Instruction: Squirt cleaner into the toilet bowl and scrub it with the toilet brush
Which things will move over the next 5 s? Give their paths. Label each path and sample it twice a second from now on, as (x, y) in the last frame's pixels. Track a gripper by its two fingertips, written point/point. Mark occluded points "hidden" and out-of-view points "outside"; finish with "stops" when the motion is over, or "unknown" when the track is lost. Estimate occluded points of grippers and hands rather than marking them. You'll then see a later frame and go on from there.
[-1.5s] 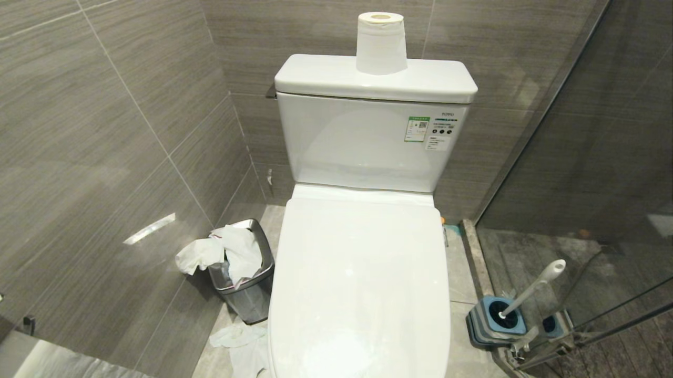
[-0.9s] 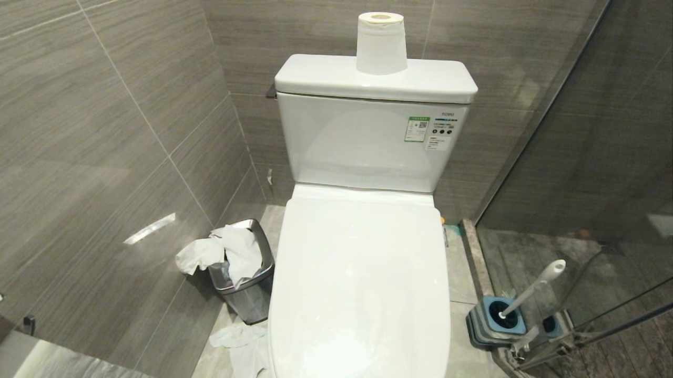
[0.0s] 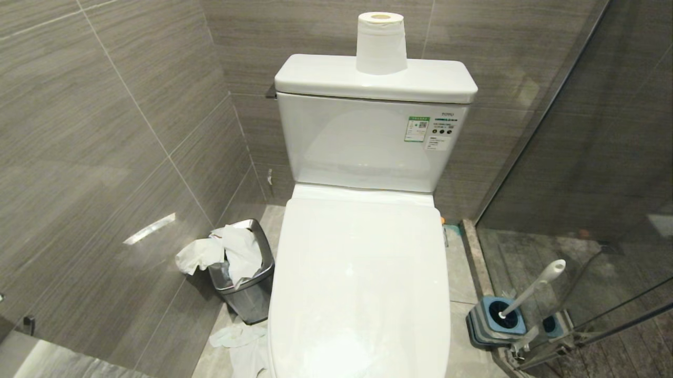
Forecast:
robot's left gripper: outside (15, 229)/(17, 230) (111, 200)/(113, 201) (181, 199)/(182, 200) (219, 224)/(220, 224) (243, 235)/(244, 235) (248, 248)/(249, 247) (239, 261)/(240, 261) (238, 278)/(241, 275) (240, 305)/(248, 297) (246, 314)/(257, 308)

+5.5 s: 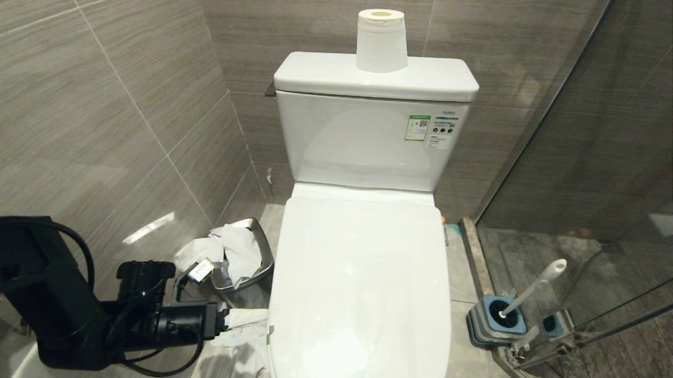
robot's left gripper: (255, 320)/(268, 316) (263, 325)/(277, 322) (267, 329)/(282, 327) (270, 332)/(285, 331) (273, 335)/(291, 338) (274, 337)/(293, 341) (275, 333)/(293, 338) (277, 331)/(287, 337) (270, 326)/(273, 324) (269, 324)/(269, 322) (270, 322)/(264, 318)

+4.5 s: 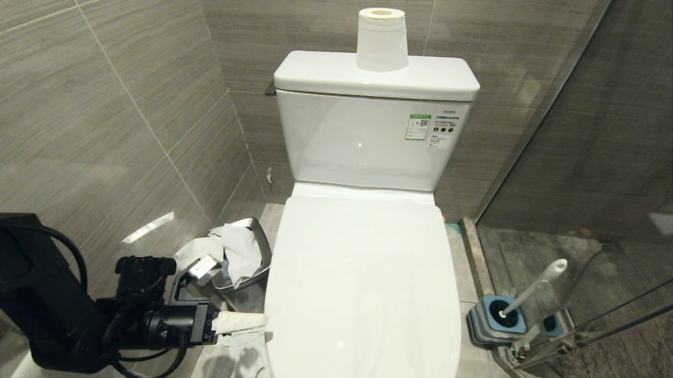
white toilet lid: (363, 296) (364, 295) (366, 294) (368, 289) (370, 275) (372, 250) (374, 213) (376, 187) (377, 164) (379, 131) (378, 117)
white oval toilet seat: hidden hidden (366, 300) (367, 297) (369, 285) (372, 261) (374, 225) (376, 195) (377, 170) (379, 138) (378, 122)
robot's left gripper: (269, 324)/(268, 321) (270, 322)/(264, 317) (269, 303)/(261, 296) (267, 287)/(257, 275) (265, 264)/(253, 251) (263, 243)/(249, 223) (262, 215)/(245, 183) (268, 188)/(254, 152) (289, 175)/(286, 139) (284, 147)/(289, 108) (292, 132)/(298, 89)

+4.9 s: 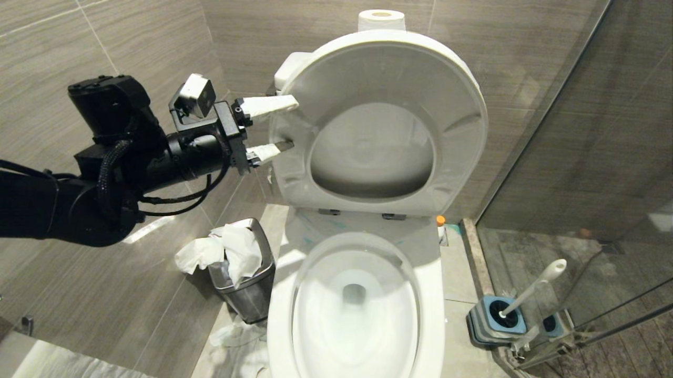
white toilet lid: (379, 121) (378, 107) (375, 100) stops
white oval toilet seat: (379, 126) (378, 111) (375, 105) stops
robot's left gripper: (290, 140)/(296, 98) (296, 113)/(304, 69) (296, 106)/(311, 70) (303, 100)/(324, 64) (310, 100)/(338, 66) (316, 103)/(348, 74) (313, 82)/(347, 44) (287, 33)/outside (120, 82)/outside outside outside

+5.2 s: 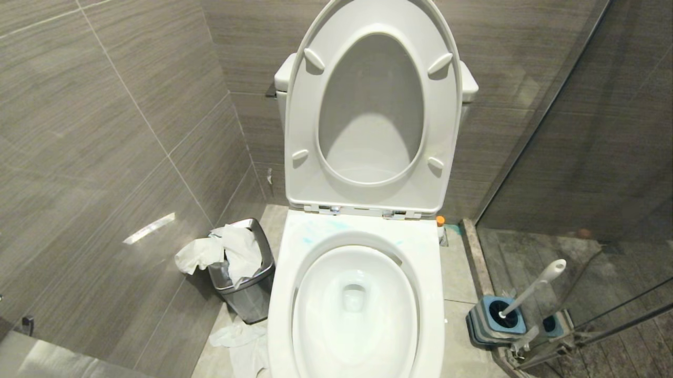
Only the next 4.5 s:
robot's left gripper: outside (13, 103)/(61, 80) (26, 72)/(93, 46) outside/(29, 25) outside/(2, 38) outside outside stops

